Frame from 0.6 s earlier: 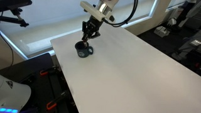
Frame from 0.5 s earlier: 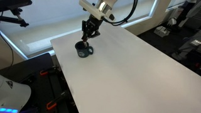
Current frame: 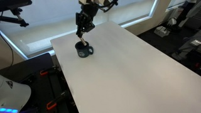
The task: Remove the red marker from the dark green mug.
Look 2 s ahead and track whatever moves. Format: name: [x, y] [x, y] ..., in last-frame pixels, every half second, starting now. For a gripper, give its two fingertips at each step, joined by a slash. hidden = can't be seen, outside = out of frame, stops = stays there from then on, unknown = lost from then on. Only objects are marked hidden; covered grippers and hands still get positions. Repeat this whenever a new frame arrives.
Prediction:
red marker: [83, 41] [80, 49] [78, 57] [80, 63] [80, 65]
gripper: [80, 37]/[78, 35] [77, 45]/[75, 43] [76, 54]/[75, 52] [78, 62]/[76, 60] [79, 65]/[76, 61]

